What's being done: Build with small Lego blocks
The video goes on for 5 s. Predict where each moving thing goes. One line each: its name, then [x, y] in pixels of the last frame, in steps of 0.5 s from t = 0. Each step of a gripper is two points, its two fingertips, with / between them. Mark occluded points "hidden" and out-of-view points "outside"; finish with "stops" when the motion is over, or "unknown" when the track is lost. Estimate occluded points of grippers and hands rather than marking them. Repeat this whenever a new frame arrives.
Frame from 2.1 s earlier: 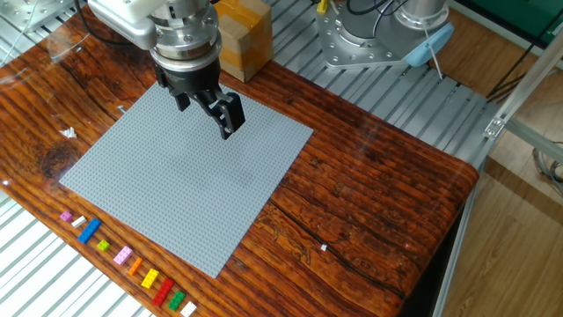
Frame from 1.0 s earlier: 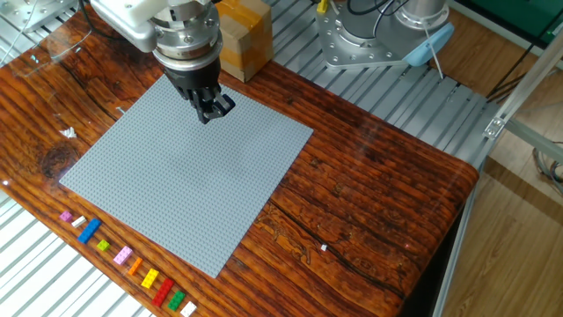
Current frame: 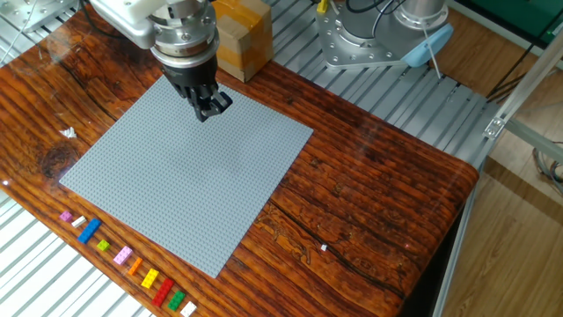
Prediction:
gripper: [201, 111]/[201, 111] [204, 114]/[204, 114] [210, 116]/[210, 116] [208, 119]/[207, 119] [203, 120]/[202, 119] [170, 122]/[169, 121] [154, 131]/[153, 131] [156, 134]/[155, 134] [155, 137]/[155, 137] [132, 143]/[132, 143] [112, 159]/[111, 158]

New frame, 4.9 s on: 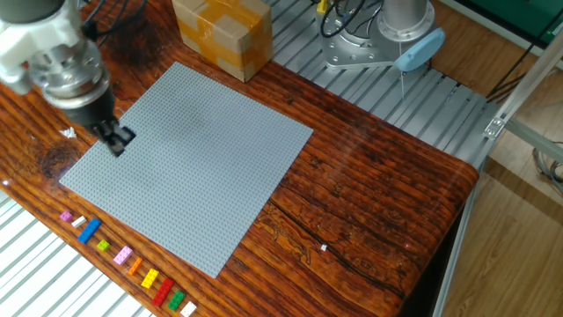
gripper: [117, 152]/[117, 152] [109, 165]/[109, 165] [112, 167]/[112, 167] [109, 171]/[109, 171] [88, 180]/[88, 180] [72, 189]/[71, 189] [71, 192]/[70, 192] [77, 191]/[76, 190] [73, 190]/[73, 190] [72, 193]/[68, 191] [68, 202]/[56, 194]

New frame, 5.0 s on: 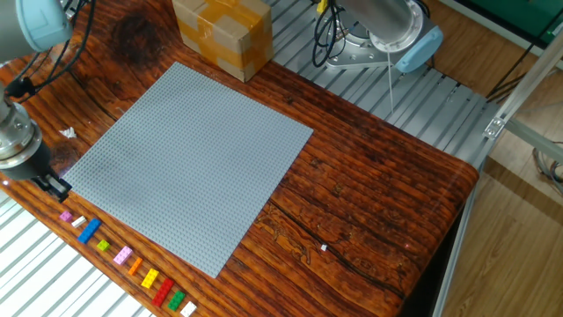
gripper: [68, 202]/[56, 194] [69, 210]/[52, 199] [75, 215]/[53, 201] [73, 218]/[53, 202] [67, 220]/[48, 206] [65, 221]/[47, 206] [66, 221]/[48, 207] [67, 220]/[49, 206] [68, 222]/[51, 207] stops

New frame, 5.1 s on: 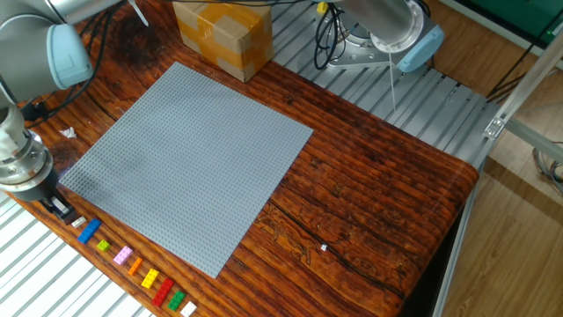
small magenta Lego brick: hidden hidden hidden [66, 216] [67, 216] [68, 216] hidden hidden hidden [63, 198] [67, 184]
gripper: [69, 223]/[55, 210] [69, 223]/[56, 210] [70, 223]/[57, 211] [72, 224]/[60, 212] [73, 222]/[62, 212] [73, 222]/[64, 213] [70, 219]/[66, 216] [68, 217]/[68, 217] [64, 212]/[64, 211] [63, 195]/[63, 195] [70, 182]/[70, 182]

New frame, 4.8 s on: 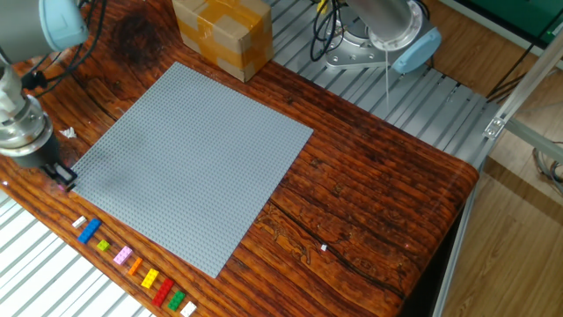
small magenta Lego brick: [64, 187] [71, 180] [75, 179] [75, 179] [75, 180] [75, 180] [75, 180] [75, 180] [74, 180] stops
gripper: [67, 187]/[66, 186] [74, 180]/[74, 180] [78, 180]/[78, 180] [79, 182]/[79, 181] [78, 185]/[77, 185] [75, 186]/[75, 186] [70, 187]/[70, 187] [67, 188]/[67, 187] [66, 189]/[66, 189] [68, 192]/[61, 187] [77, 195]/[53, 181]

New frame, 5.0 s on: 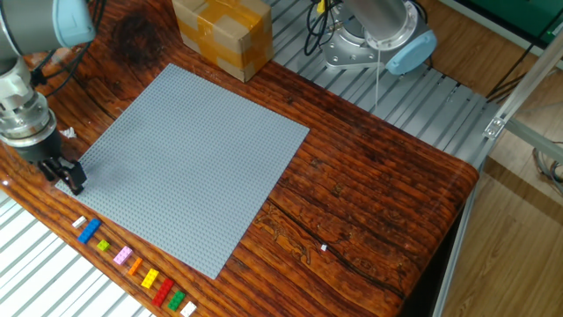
gripper: [78, 194]/[53, 181] [80, 187]/[56, 176] [78, 182]/[55, 170] [74, 179]/[64, 173] [73, 180]/[66, 175] [73, 180]/[66, 176] [71, 179]/[66, 176] [69, 179]/[68, 178] [70, 180]/[69, 179] [70, 181]/[69, 181] [69, 186]/[68, 185]

